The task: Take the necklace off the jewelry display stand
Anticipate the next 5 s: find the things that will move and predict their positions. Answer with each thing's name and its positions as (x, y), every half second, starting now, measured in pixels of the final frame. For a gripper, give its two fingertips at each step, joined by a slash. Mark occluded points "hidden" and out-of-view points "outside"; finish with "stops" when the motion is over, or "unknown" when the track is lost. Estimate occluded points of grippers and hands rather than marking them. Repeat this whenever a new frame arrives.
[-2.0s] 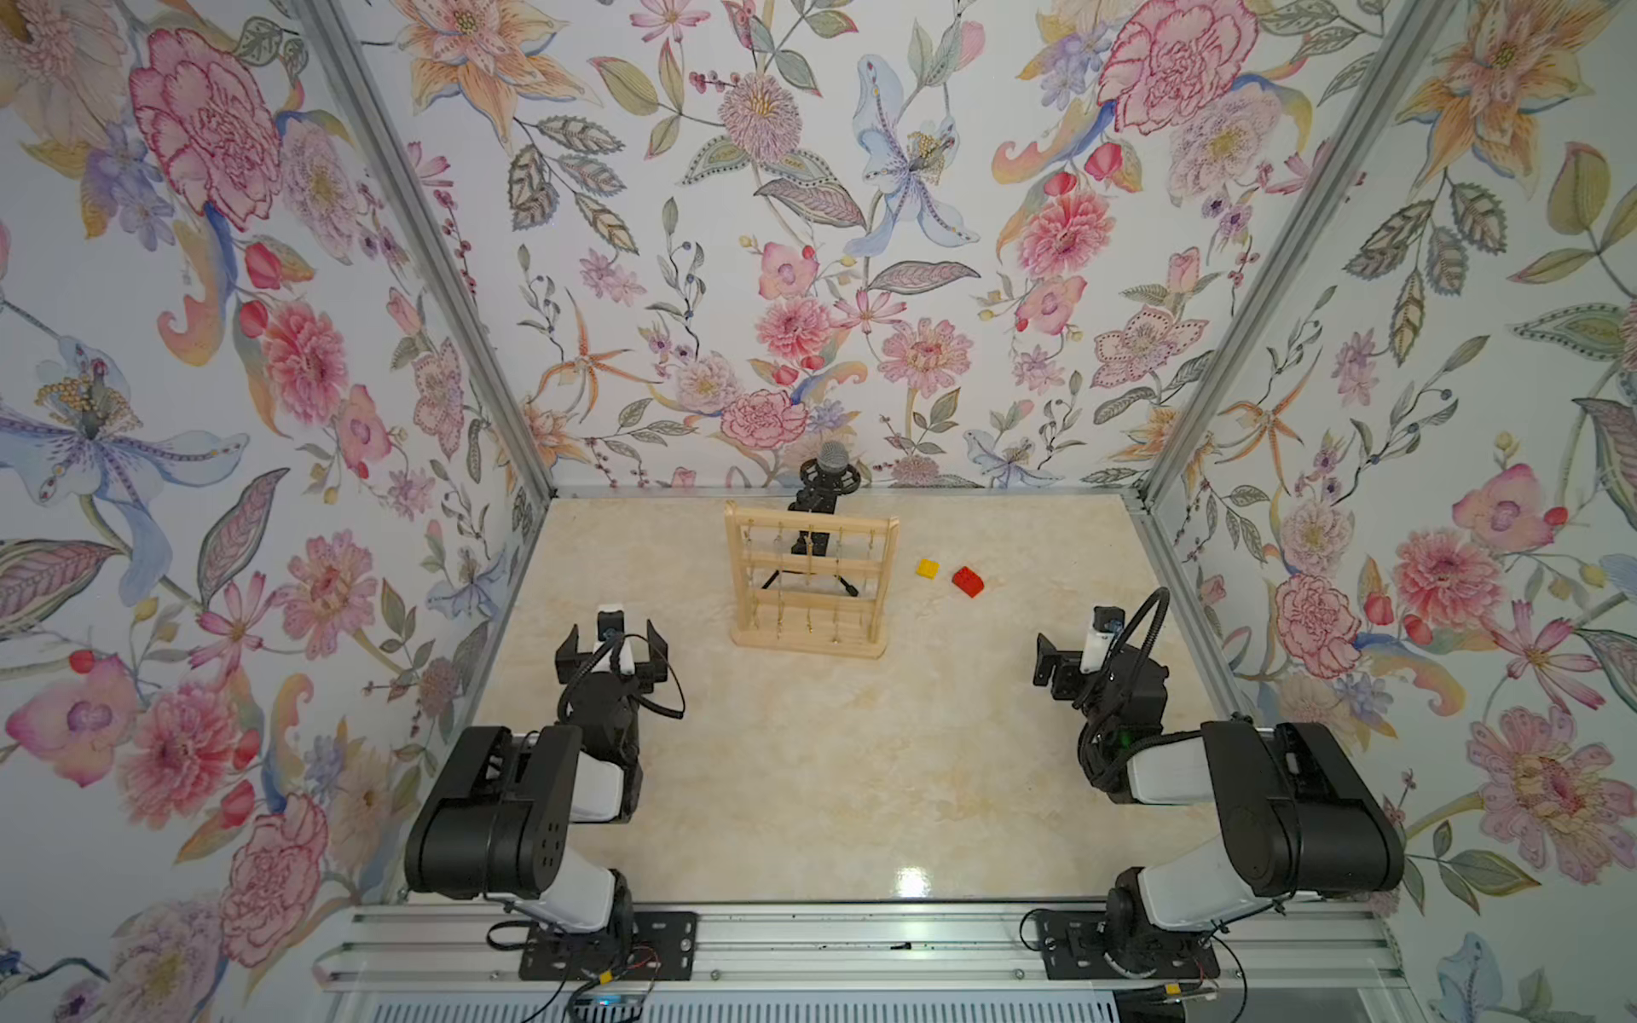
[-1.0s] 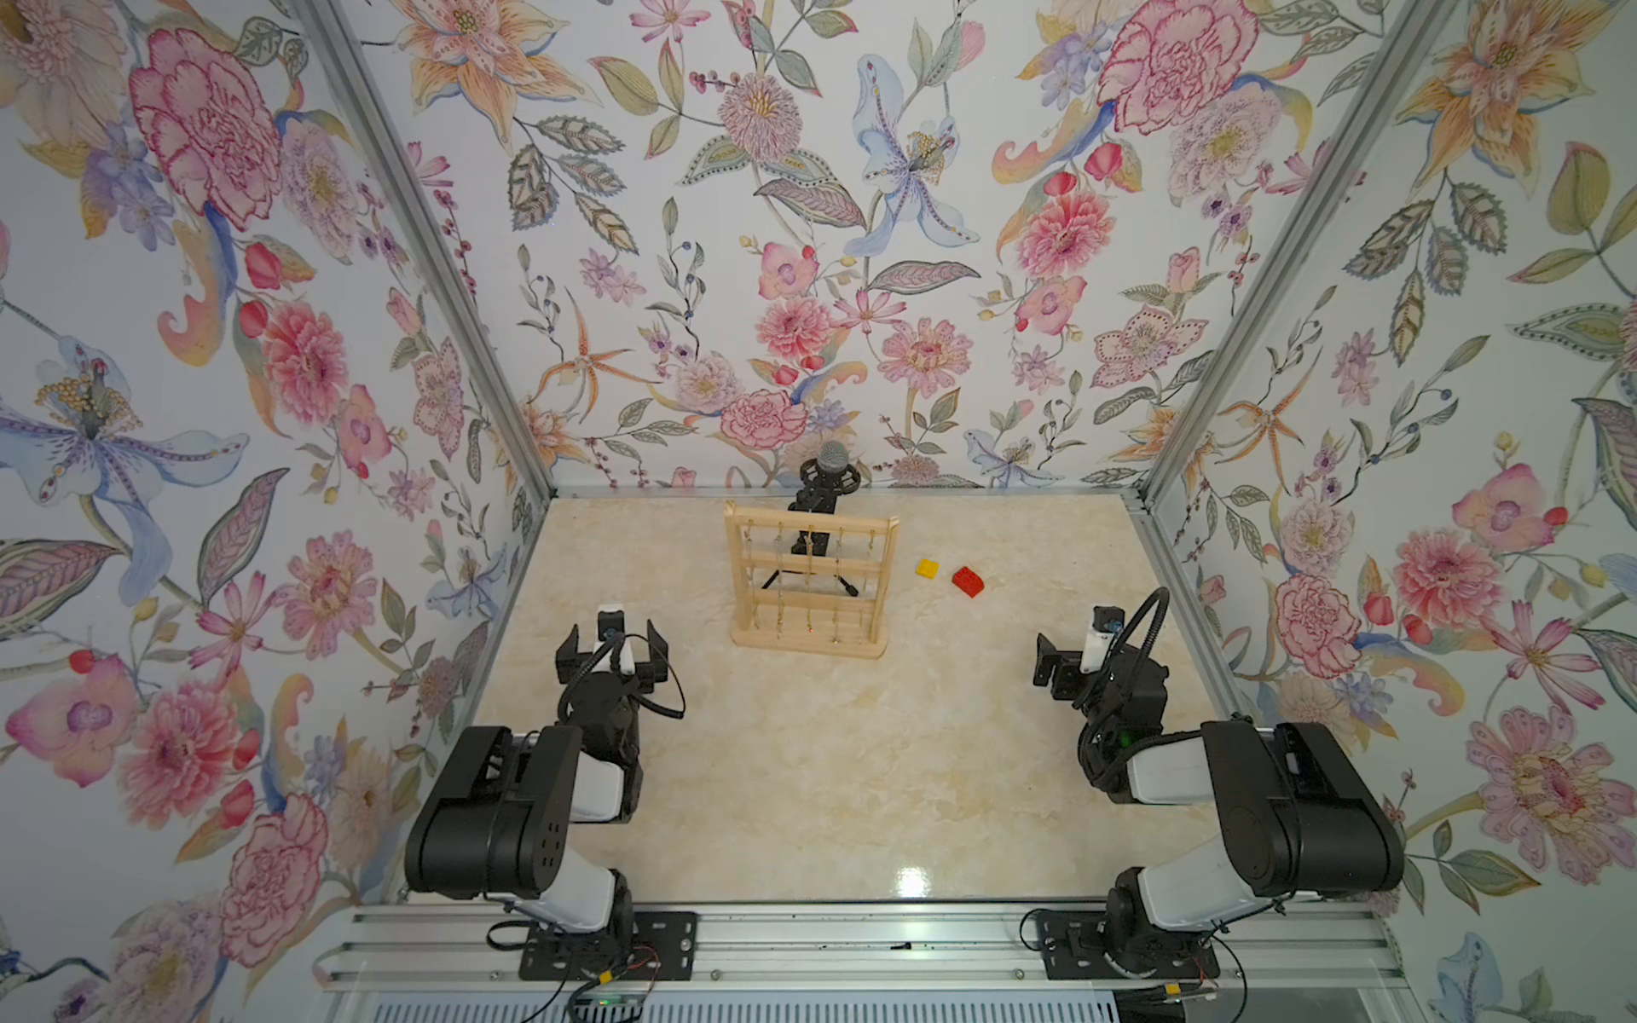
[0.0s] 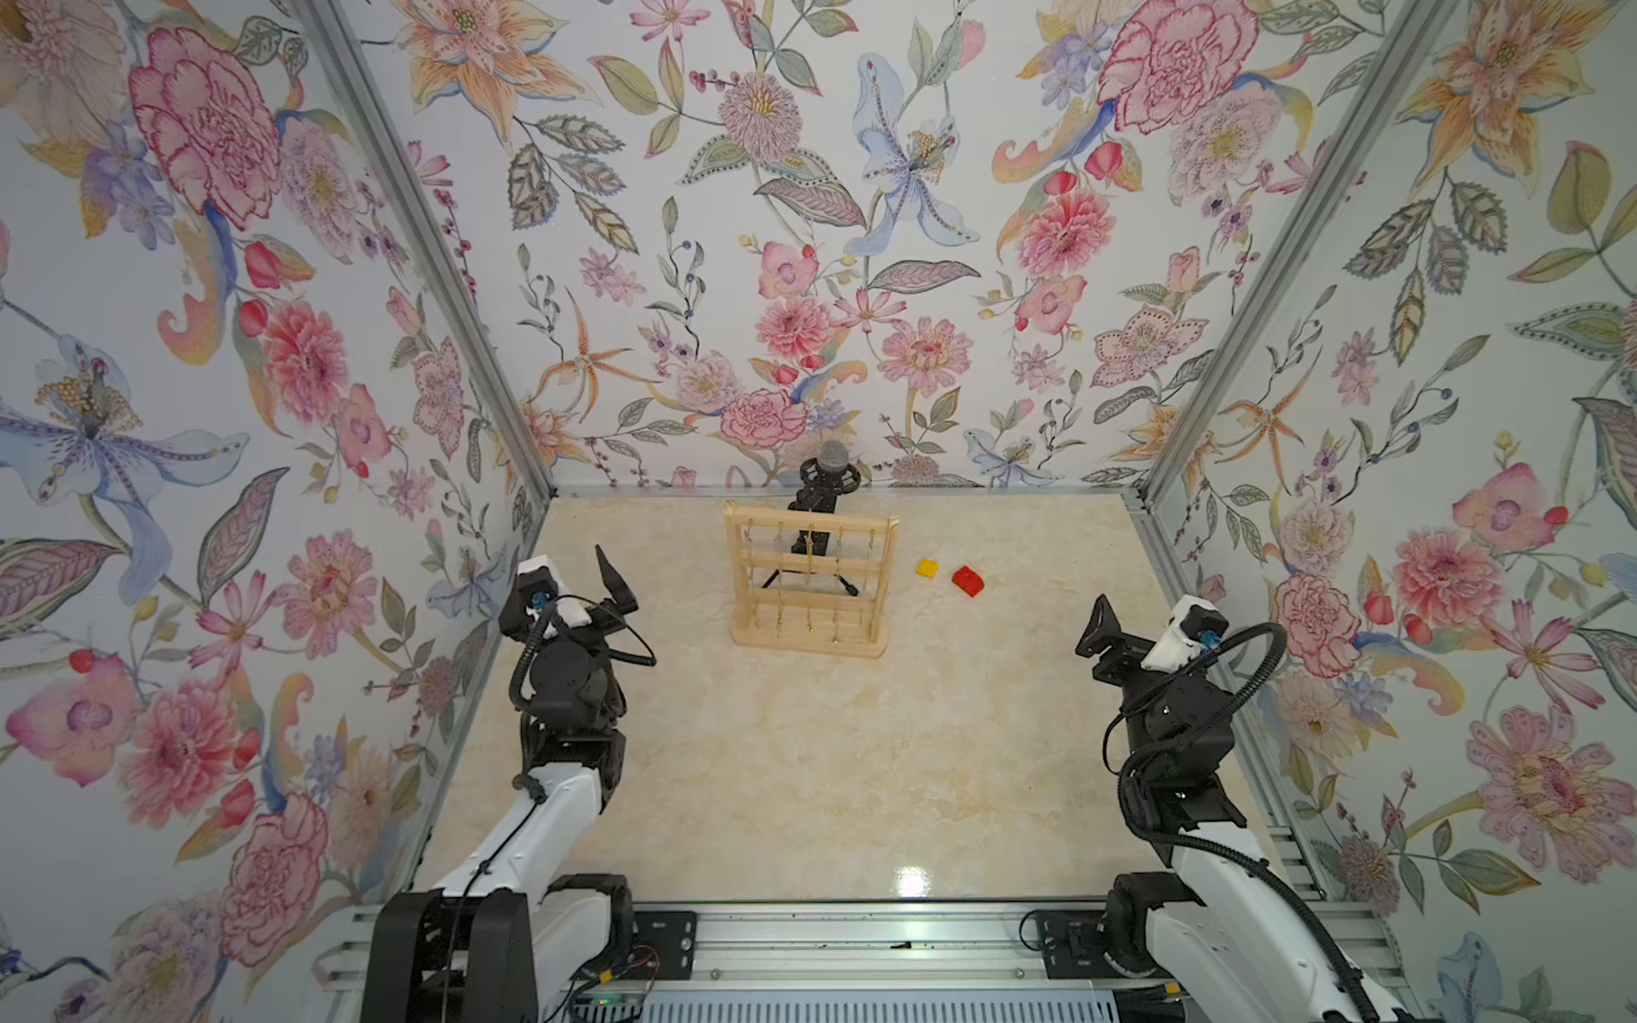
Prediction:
robot's left gripper: (524, 577)/(600, 552) (548, 553)/(623, 531) (645, 501)/(712, 506) (680, 512)/(740, 516) (666, 508)/(730, 509) stops
robot's right gripper: (1099, 599)/(1169, 619) (1116, 626)/(1164, 658) (919, 633)/(945, 625) (876, 611)/(893, 606) (869, 554)/(885, 551) (858, 556)/(873, 553) stops

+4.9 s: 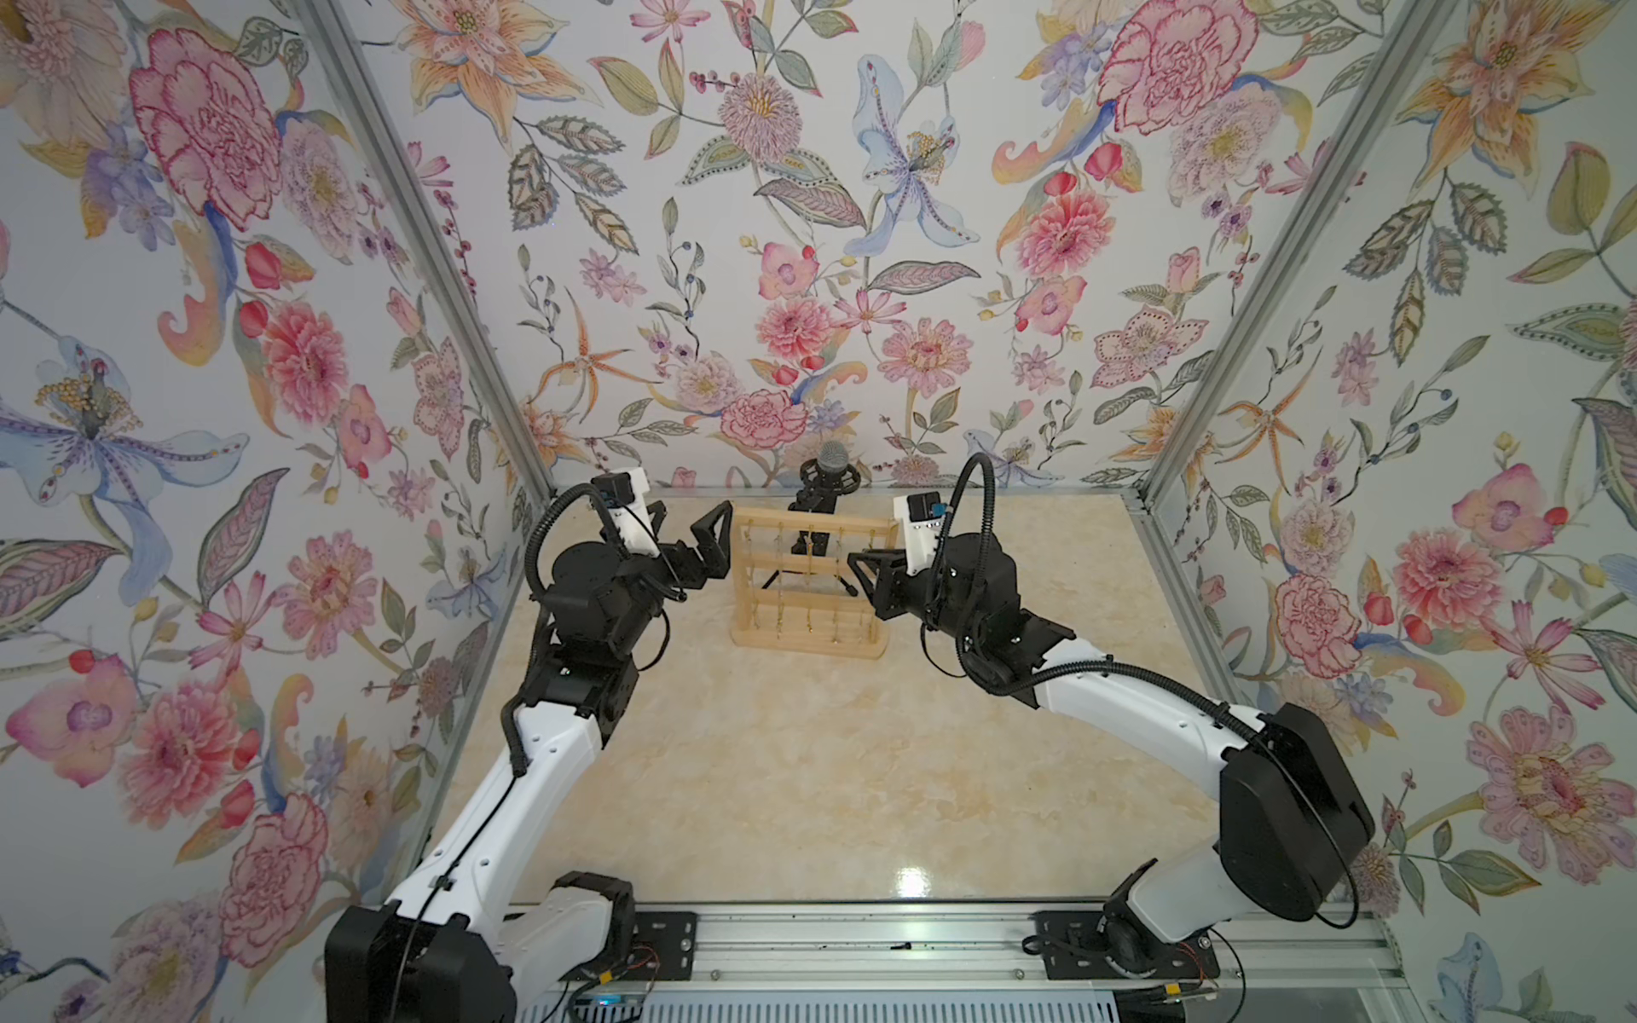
thin gold necklace: (864, 588) (864, 588) (864, 588) (864, 588) (863, 587) (863, 586) (872, 586) (913, 602) (956, 630) (964, 654) (964, 669)
robot's left gripper: (665, 505)/(729, 506) (668, 505)/(731, 507) (668, 505)/(732, 507) (668, 505)/(732, 507) (668, 505)/(732, 507) (669, 505)/(732, 508) (666, 503)/(730, 506) (675, 496)/(737, 505) (749, 506)/(804, 540) (880, 563)/(915, 627) (938, 622)/(965, 680)
robot's right gripper: (849, 557)/(862, 554) (852, 555)/(864, 552) (861, 554)/(866, 553) (863, 553)/(865, 552) (860, 552)/(862, 552) (865, 545)/(866, 545) (876, 538)/(878, 538) (921, 547)/(922, 547) (963, 579)/(964, 579) (968, 600)/(969, 600) (970, 619)/(971, 619)

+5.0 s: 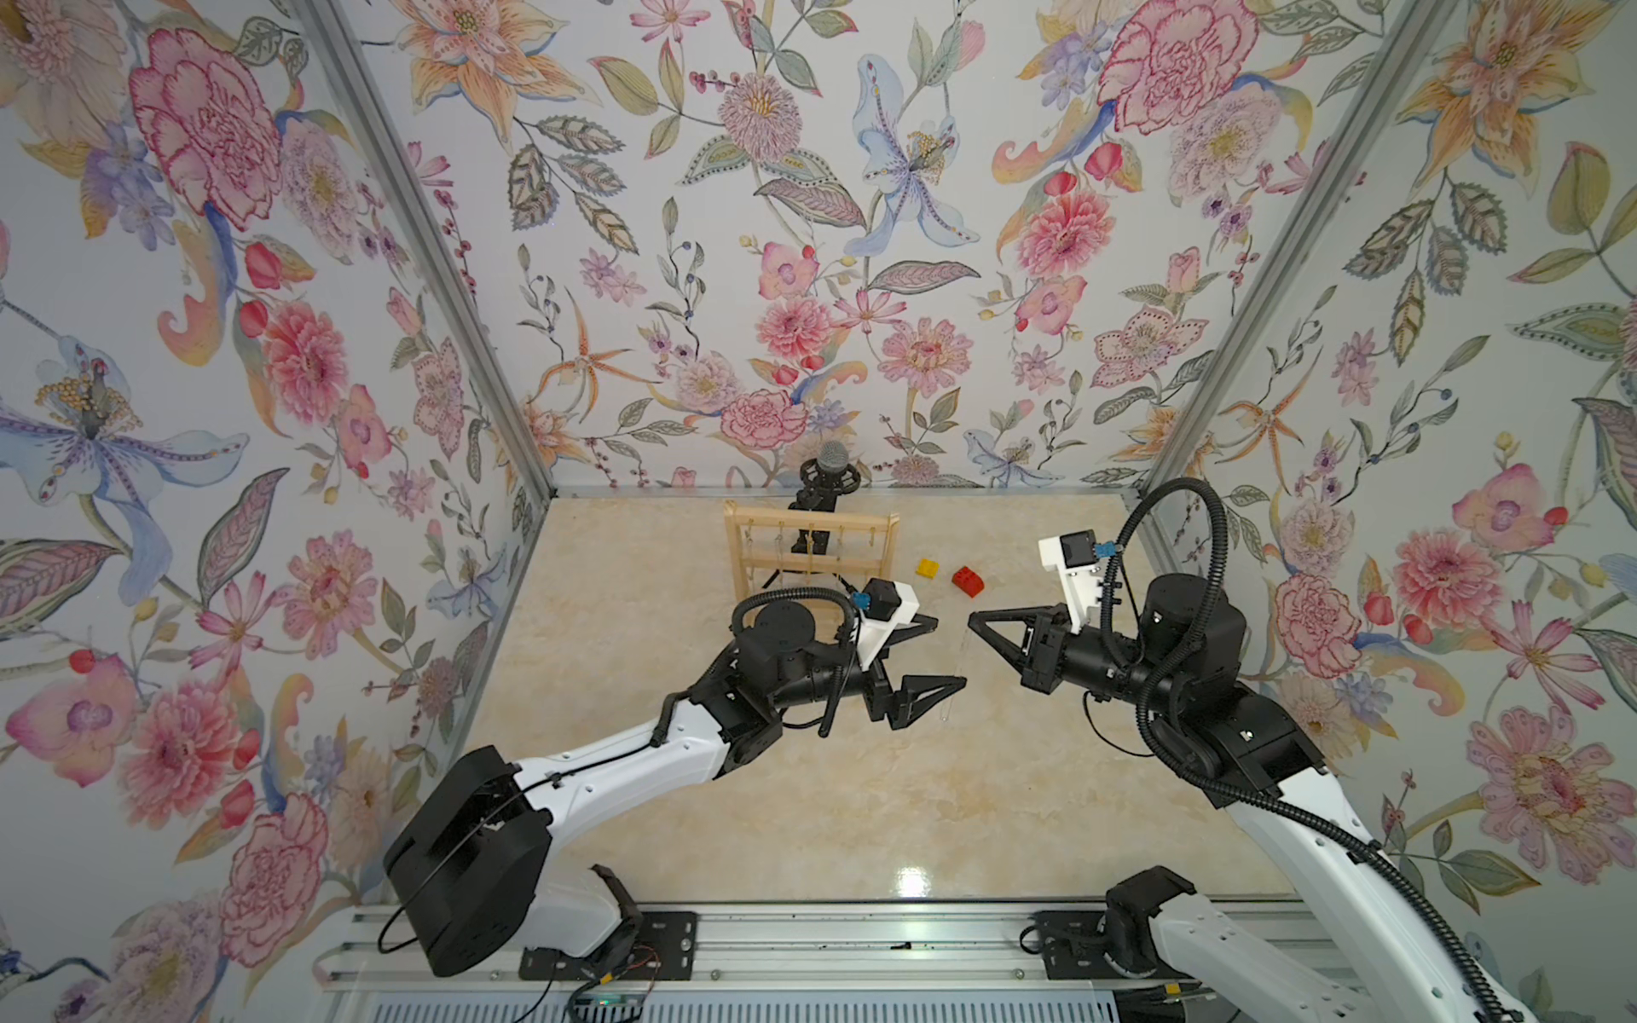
thin gold necklace: (964, 670) (964, 672) (964, 673) (964, 673) (964, 673) (964, 673) (964, 673) (961, 674) (930, 684) (868, 709) (815, 733)
robot's left gripper: (938, 624)/(964, 681) (949, 652)/(967, 696) (955, 670)/(969, 705) (960, 677)/(972, 707) (960, 687)/(971, 712) (960, 698)/(968, 715) (962, 703)/(965, 711) (961, 707)/(962, 708) (939, 714)/(940, 715) (865, 744)/(866, 745) (805, 789)/(806, 790)
robot's right gripper: (970, 620)/(971, 619) (972, 623)/(972, 623) (971, 625)/(972, 624) (971, 624)/(972, 624) (971, 625)/(972, 624) (971, 627)/(972, 626) (972, 624)/(973, 624) (972, 626)/(973, 625) (929, 642)/(930, 641) (870, 658)/(871, 657) (808, 676)/(809, 676)

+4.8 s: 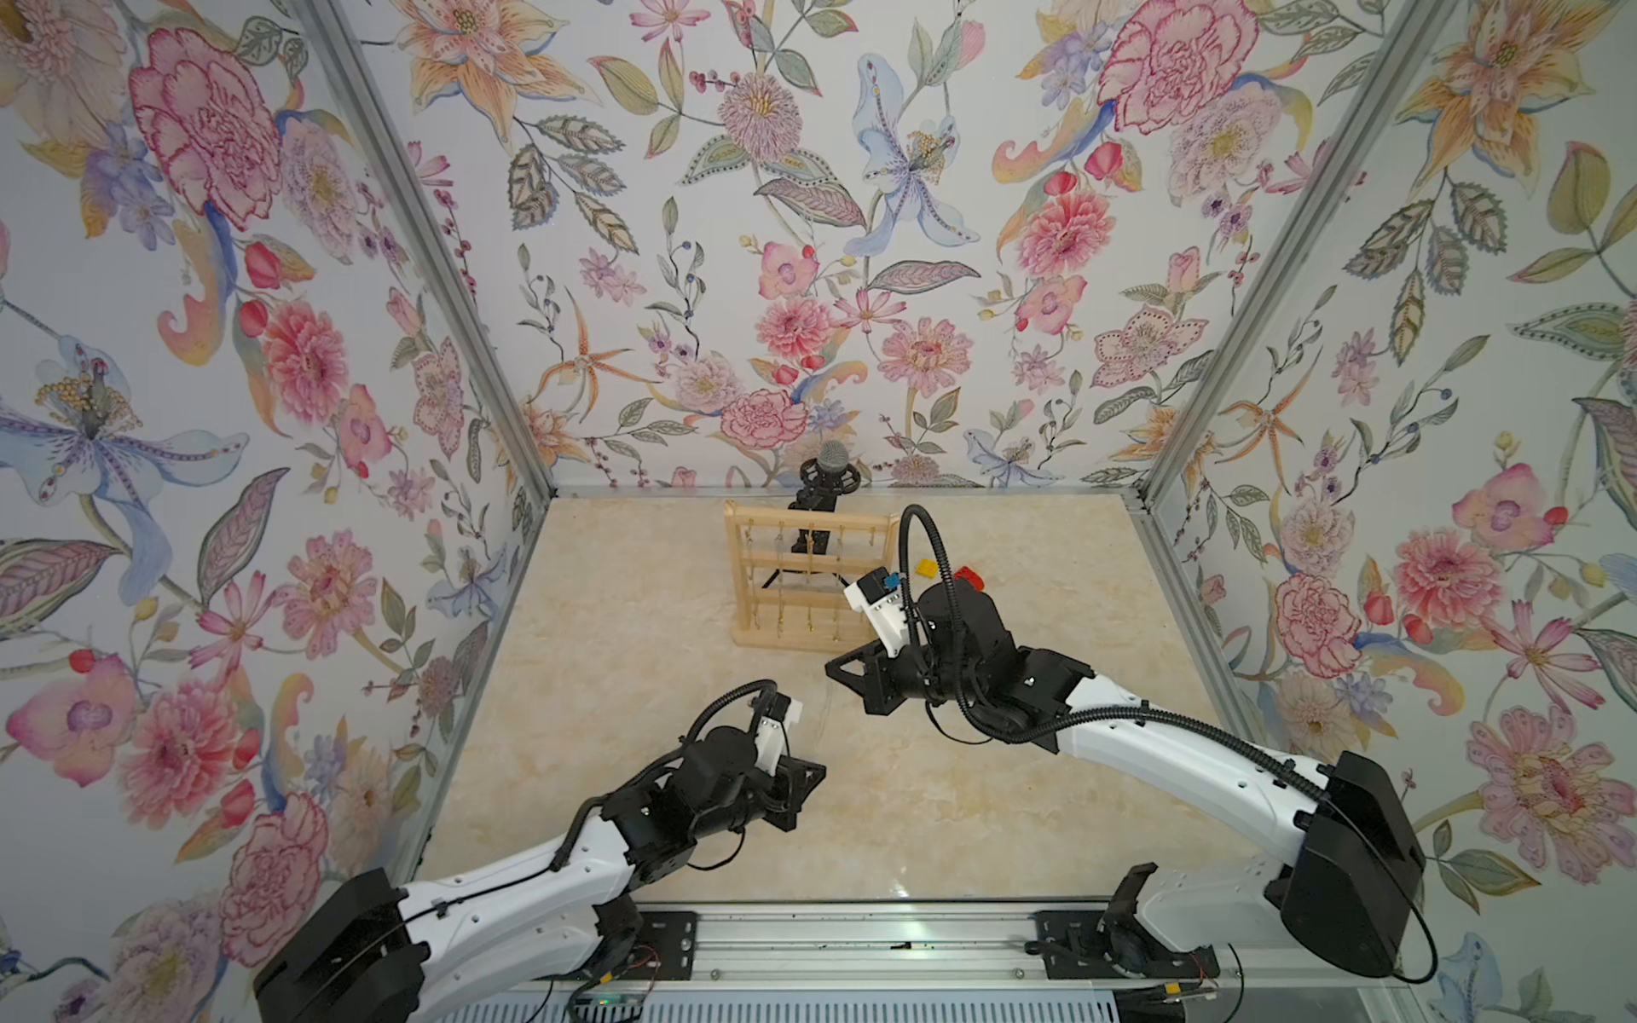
thin gold necklace: (826, 726) (793, 746) (760, 765) stops
robot's left gripper: (824, 772)/(825, 773) (783, 813)/(784, 813) (766, 833)/(767, 833) (763, 836)/(764, 836) (762, 835)/(765, 835) (763, 835)/(769, 835) (760, 833)/(774, 832) (744, 821)/(764, 819) (739, 806)/(763, 803) (718, 760)/(773, 756) (705, 702)/(771, 704)
robot's right gripper: (827, 670)/(828, 669) (782, 689)/(783, 688) (751, 696)/(752, 696) (746, 696)/(747, 695) (743, 695)/(744, 695) (744, 697)/(745, 697) (744, 697)/(745, 697) (747, 696)/(750, 694) (747, 692)/(755, 689) (742, 675)/(758, 667) (797, 650)/(822, 638)

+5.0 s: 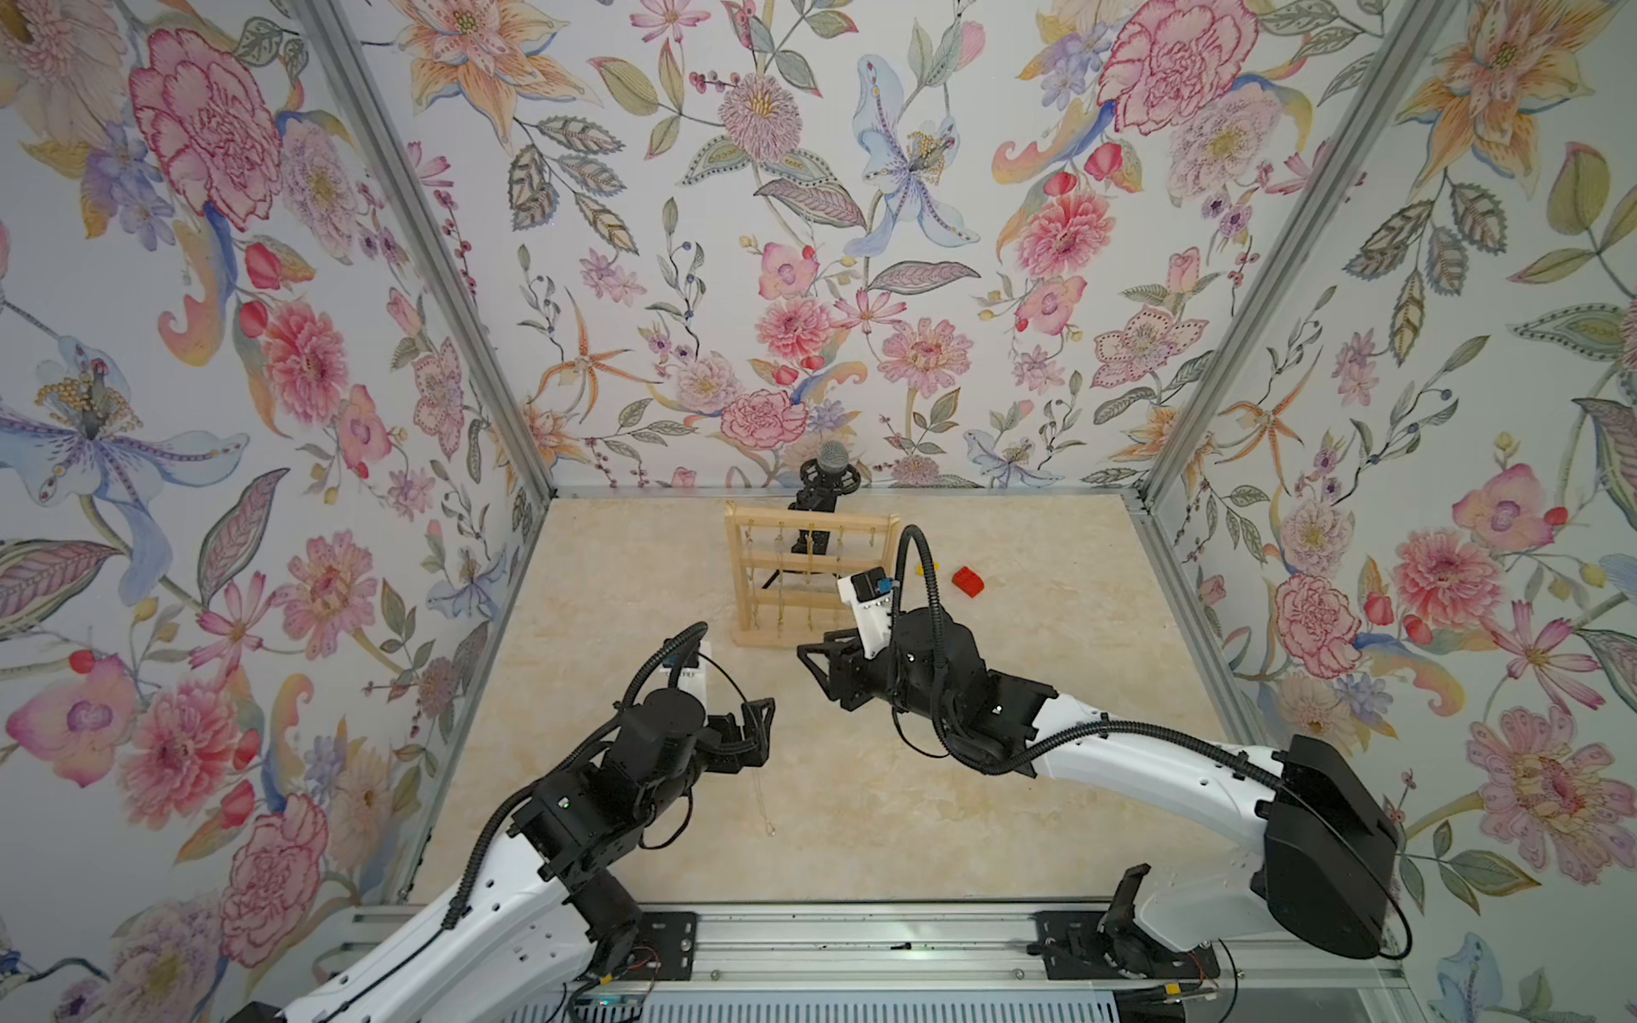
robot's left gripper: (705, 702)/(771, 704) (708, 640)/(780, 659) stops
robot's right gripper: (797, 650)/(822, 638) (926, 620)/(949, 617) (936, 620)/(952, 615) (854, 591)/(871, 584) (836, 569)/(853, 565) (829, 560)/(844, 558) (830, 557)/(840, 555) stops

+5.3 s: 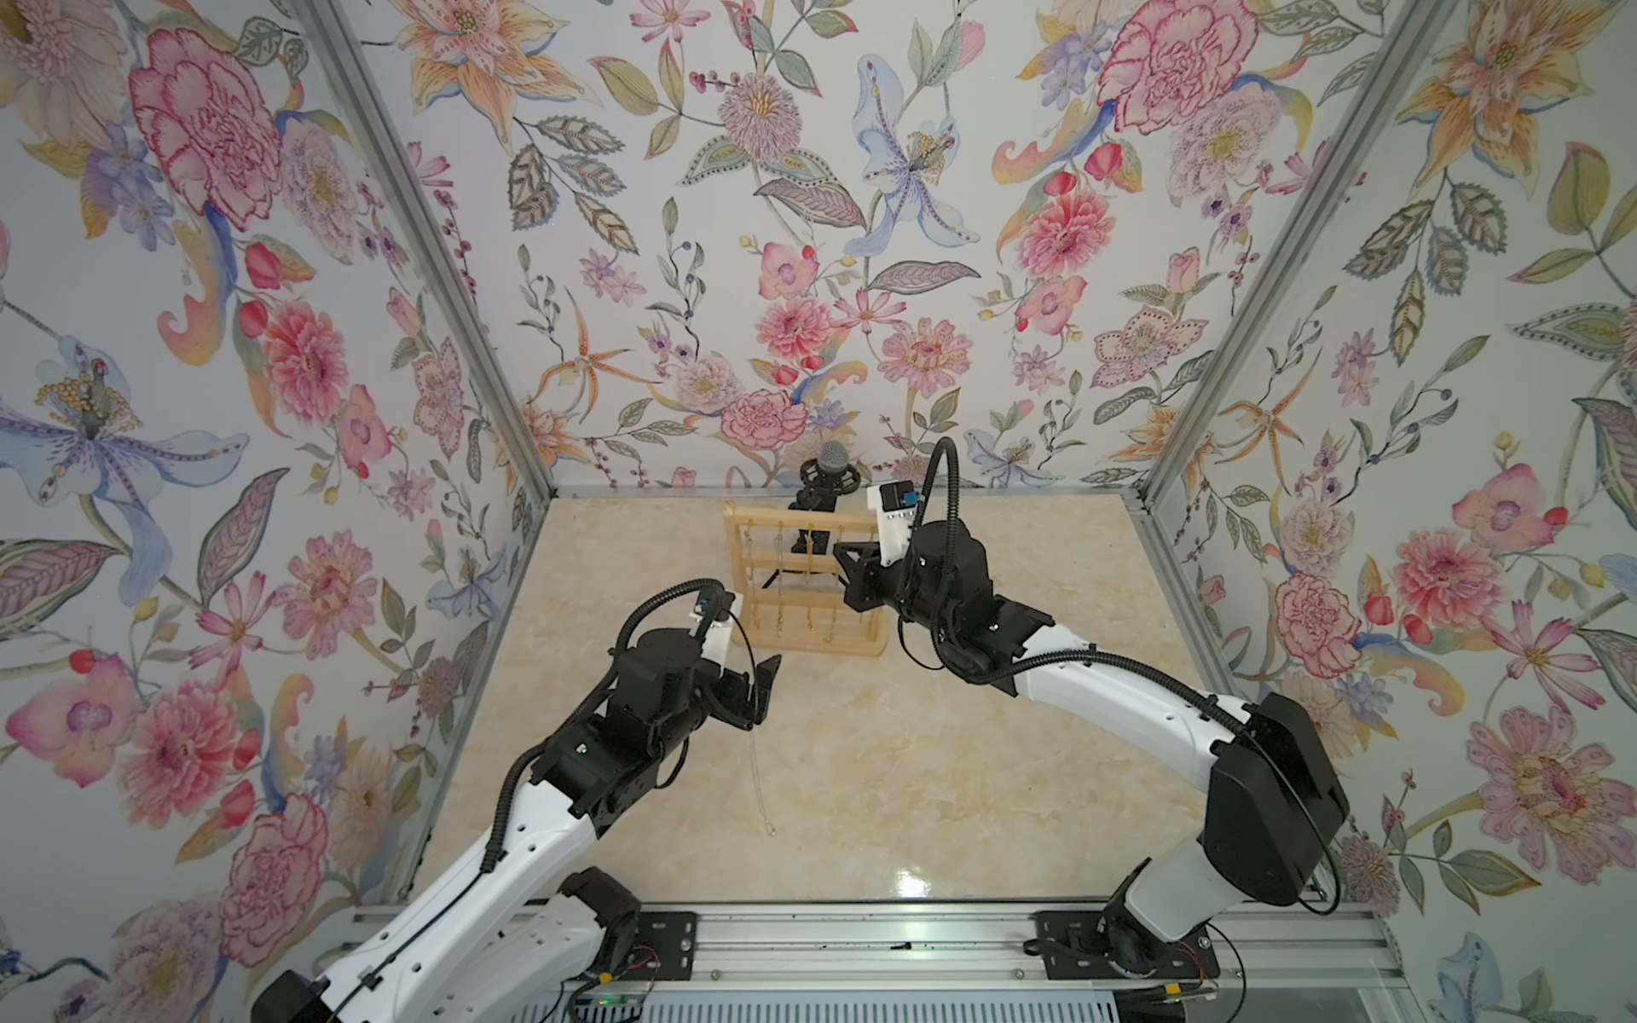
thin silver pendant necklace: (834, 588) (832, 581) (830, 578) (830, 581) (836, 597) (848, 625) (867, 639) (889, 636) (899, 636) (903, 642) (908, 647)
robot's left gripper: (710, 633)/(777, 659) (710, 633)/(777, 659) (710, 633)/(777, 659) (706, 630)/(774, 656) (690, 624)/(761, 648) (688, 617)/(760, 642) (728, 587)/(795, 619) (777, 588)/(833, 628) (842, 605)/(889, 658) (862, 609)/(906, 660) (887, 616)/(918, 655)
robot's right gripper: (835, 548)/(836, 548) (836, 542)/(837, 542) (830, 527)/(831, 526) (828, 534)/(828, 534) (835, 542)/(836, 541) (845, 577)/(846, 576) (875, 583)/(876, 583) (897, 579)/(897, 578) (909, 581)/(909, 581) (909, 590)/(909, 589) (911, 596)/(912, 596)

